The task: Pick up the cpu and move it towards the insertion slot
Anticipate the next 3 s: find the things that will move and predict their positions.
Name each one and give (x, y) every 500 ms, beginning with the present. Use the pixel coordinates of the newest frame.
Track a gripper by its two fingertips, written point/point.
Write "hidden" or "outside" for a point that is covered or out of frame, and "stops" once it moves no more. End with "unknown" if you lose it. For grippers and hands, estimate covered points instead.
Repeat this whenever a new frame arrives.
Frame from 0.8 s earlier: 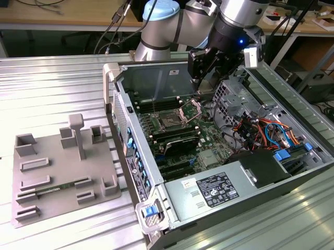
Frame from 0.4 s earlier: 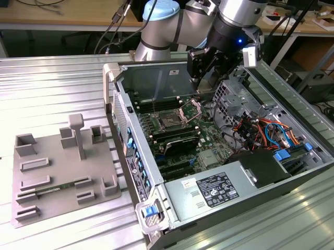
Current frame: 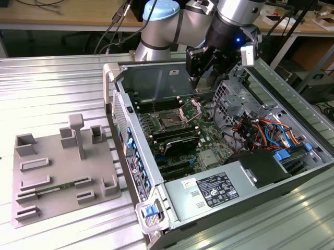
square CPU chip: (203, 86) (202, 85) (200, 84) (199, 82) (198, 81) stops
gripper: (209, 84)/(194, 86) (208, 84)/(193, 86) (206, 83)/(191, 85) (205, 82)/(190, 83) (203, 80)/(189, 82) (202, 79)/(188, 81) (201, 78)/(187, 79)

